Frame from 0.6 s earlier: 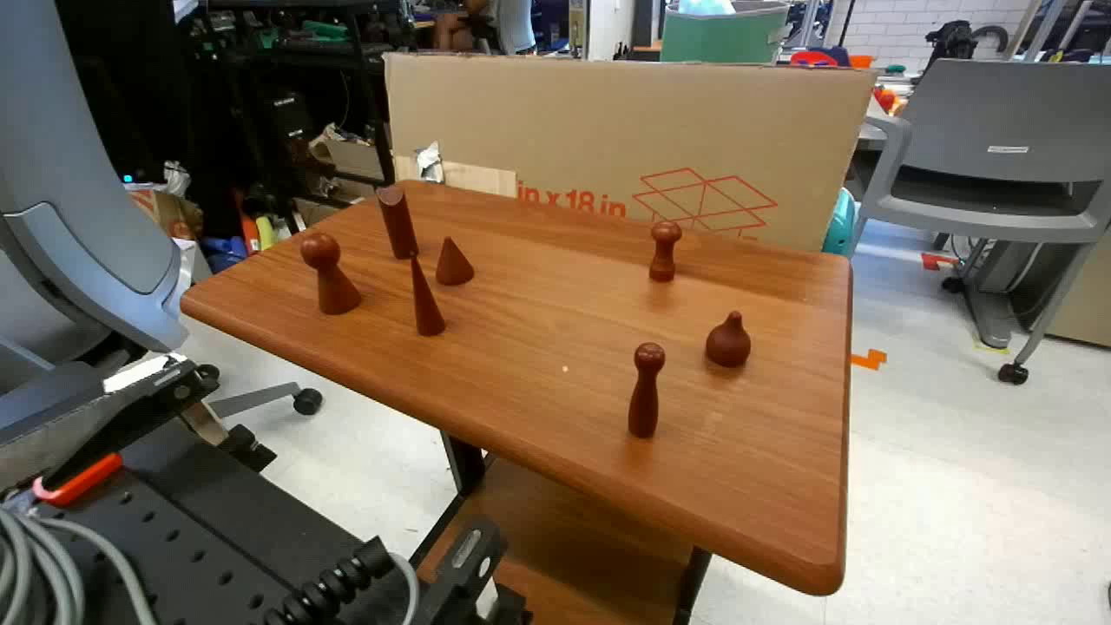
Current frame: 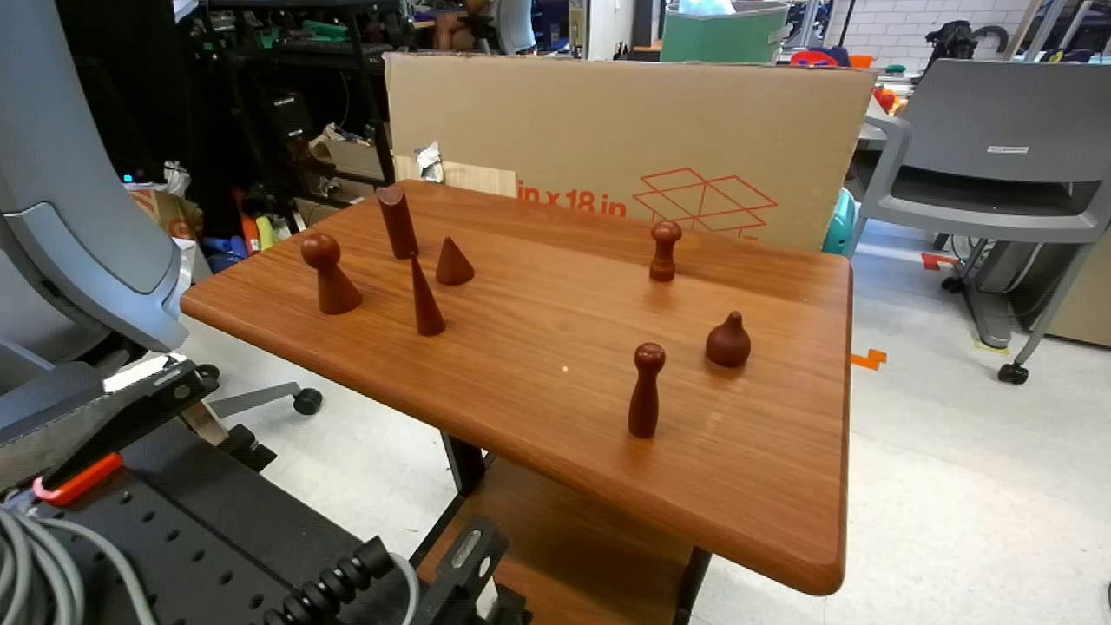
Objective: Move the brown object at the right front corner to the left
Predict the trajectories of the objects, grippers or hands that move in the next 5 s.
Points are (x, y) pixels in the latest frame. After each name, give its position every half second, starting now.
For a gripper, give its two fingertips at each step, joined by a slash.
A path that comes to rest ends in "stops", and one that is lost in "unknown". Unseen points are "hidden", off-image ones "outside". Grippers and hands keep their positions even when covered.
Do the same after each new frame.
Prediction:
brown wooden bowling pin: (644, 391) (644, 391) (644, 391) (644, 391) (644, 391) (644, 391) (644, 391) (644, 391) (664, 394) (628, 349) (564, 244)
gripper: outside outside outside (679, 137)/(454, 144) (728, 221)/(526, 212) (746, 308)/(564, 286) (756, 357)/(591, 331) (753, 390)/(615, 372) (703, 404)/(655, 399) (663, 392)/(629, 388) (562, 189)/(534, 190)

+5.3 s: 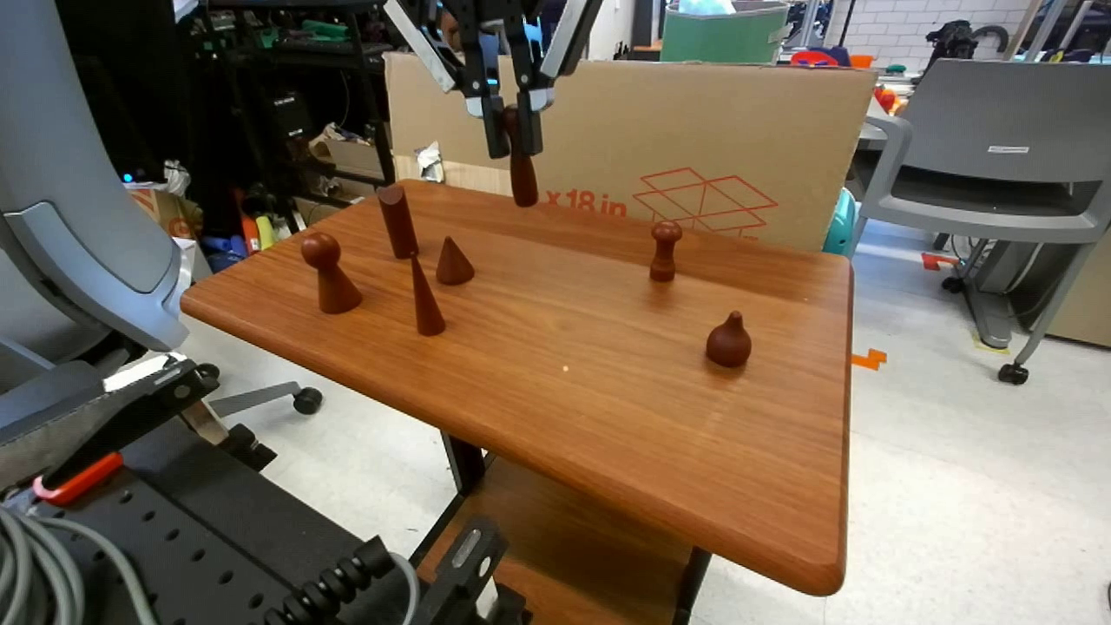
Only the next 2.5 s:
brown wooden bowling pin: (521, 160) (534, 208) (548, 256) (559, 296) stops
gripper: (533, 153)/(507, 155) (536, 223)/(510, 224) (563, 271)/(538, 274) (576, 293)/(552, 295) (591, 289)/(547, 291) (683, 234)/(521, 213)

